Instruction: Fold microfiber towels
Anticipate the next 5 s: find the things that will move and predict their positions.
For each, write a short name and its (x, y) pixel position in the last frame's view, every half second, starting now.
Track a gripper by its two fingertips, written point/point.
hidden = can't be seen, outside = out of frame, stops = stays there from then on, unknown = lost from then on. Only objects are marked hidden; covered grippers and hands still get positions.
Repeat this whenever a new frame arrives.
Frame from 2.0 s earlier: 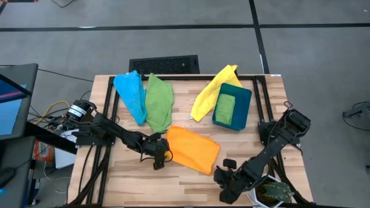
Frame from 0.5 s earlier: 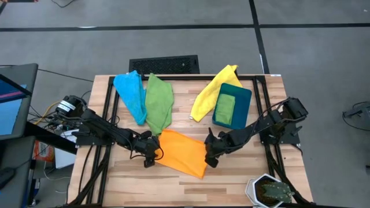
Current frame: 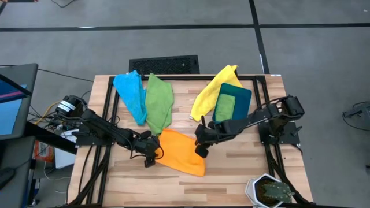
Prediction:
robot's left gripper: (157, 149)/(158, 155) (157, 149)/(158, 155) (156, 149)/(157, 155) (156, 149)/(157, 155) (157, 148)/(158, 154) (157, 148)/(158, 154) (157, 148)/(158, 154) (157, 148)/(158, 154) (163, 144)/(165, 150) (159, 155)/(158, 162) (159, 154)/(159, 161)
robot's right gripper: (199, 143)/(200, 142) (204, 146)/(206, 139) (204, 148)/(205, 141) (203, 150)/(203, 146) (206, 154)/(206, 153) (214, 154)/(214, 148) (206, 154)/(207, 149) (213, 156)/(213, 155) (205, 167)/(206, 163) (197, 183)/(197, 178) (201, 187)/(201, 182)

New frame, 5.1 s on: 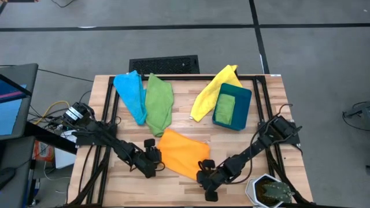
orange microfiber towel: (183, 154) (184, 156) (185, 157) (184, 157) (183, 157) (183, 157) (183, 157) (184, 158) (187, 161) (193, 128) (190, 160)
robot's left gripper: (159, 156)/(159, 163) (163, 162)/(163, 169) (163, 165)/(163, 172) (160, 164)/(159, 172) (157, 163)/(156, 170) (157, 163)/(155, 170) (157, 164)/(156, 170) (158, 169)/(158, 169) (164, 161)/(164, 161) (168, 124)/(168, 124) (159, 159)/(159, 159)
robot's right gripper: (201, 186)/(200, 181) (205, 180)/(205, 175) (204, 181)/(204, 176) (204, 182)/(204, 177) (204, 185)/(204, 180) (205, 183)/(204, 178) (207, 181)/(207, 176) (210, 176)/(210, 175) (215, 165)/(215, 164) (223, 123)/(223, 123) (218, 158)/(218, 158)

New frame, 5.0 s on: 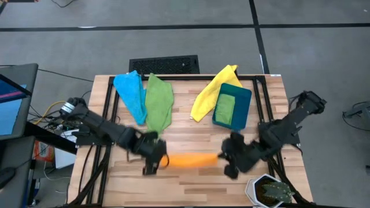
orange microfiber towel: (190, 160) (186, 186) (183, 169) (184, 165) (184, 162) stops
robot's left gripper: (159, 159)/(159, 159) (161, 173)/(161, 173) (158, 154)/(158, 155) (159, 143)/(161, 152) (169, 160)/(169, 161) (162, 172)/(162, 174) (159, 173)/(159, 175) (165, 154)/(165, 156) (163, 146)/(163, 146) (162, 146)/(162, 146) (160, 147)/(160, 147)
robot's right gripper: (218, 158)/(218, 158) (214, 174)/(214, 174) (208, 154)/(209, 153) (207, 146)/(211, 138) (202, 170)/(203, 167) (208, 174)/(208, 172) (210, 177)/(211, 175) (209, 156)/(210, 154) (208, 144)/(209, 142) (208, 145)/(209, 143) (213, 148)/(214, 146)

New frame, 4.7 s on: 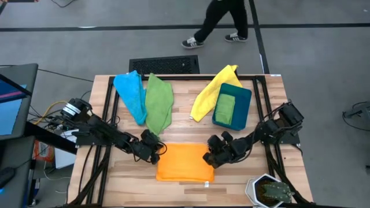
orange microfiber towel: (186, 162) (187, 164) (188, 165) (188, 165) (188, 163) (181, 160) (176, 157) (176, 157) (181, 159) (184, 161) (184, 159)
robot's left gripper: (161, 146)/(161, 146) (161, 146)/(161, 146) (160, 170)/(160, 170) (161, 176)/(161, 176) (158, 174)/(158, 174) (146, 152)/(146, 152) (158, 144)/(158, 144) (168, 134)/(168, 134) (180, 134)/(180, 134) (195, 132)/(195, 132) (166, 148)/(166, 148)
robot's right gripper: (209, 147)/(210, 145) (214, 149)/(215, 147) (215, 161)/(215, 159) (214, 162)/(215, 160) (214, 162)/(215, 160) (200, 147)/(201, 145) (192, 136)/(192, 135) (196, 151)/(196, 149) (201, 160)/(202, 158) (205, 160)/(206, 158) (205, 159)/(206, 157)

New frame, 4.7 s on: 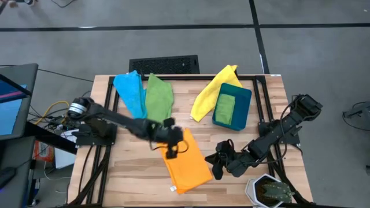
orange microfiber towel: (184, 161) (184, 158) (184, 154) stops
robot's left gripper: (180, 141)/(180, 141) (164, 145)/(164, 145) (169, 131)/(169, 131) (170, 136)/(170, 136) (170, 162)/(170, 162) (169, 161)/(169, 162) (169, 162)/(169, 162) (169, 163)/(169, 163) (168, 161)/(168, 161) stops
robot's right gripper: (205, 160)/(206, 158) (205, 158)/(206, 156) (203, 153)/(204, 151) (199, 158)/(200, 156) (195, 166)/(196, 164) (201, 158)/(201, 158) (202, 160)/(203, 159) (206, 178)/(204, 172) (205, 183)/(199, 176) (201, 181)/(198, 176) (199, 180)/(199, 179)

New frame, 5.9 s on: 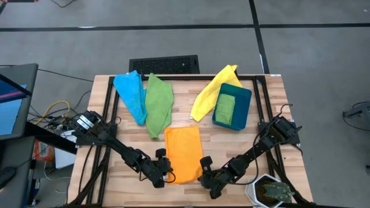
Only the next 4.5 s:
orange microfiber towel: (183, 155) (185, 154) (184, 150) (183, 148) (184, 146) (185, 145) stops
robot's left gripper: (171, 169)/(171, 169) (170, 170)/(170, 170) (169, 165)/(169, 165) (164, 152)/(164, 152) (164, 148)/(164, 148) (174, 143)/(174, 143) (175, 147)/(175, 147) (174, 147)/(174, 147) (173, 140)/(173, 140) (176, 146)/(176, 146)
robot's right gripper: (199, 180)/(199, 180) (198, 172)/(197, 172) (195, 160)/(195, 159) (196, 151)/(196, 150) (198, 145)/(198, 145) (199, 143)/(199, 143) (202, 142)/(202, 141) (203, 140)/(203, 139) (203, 141)/(203, 140) (200, 142)/(200, 140)

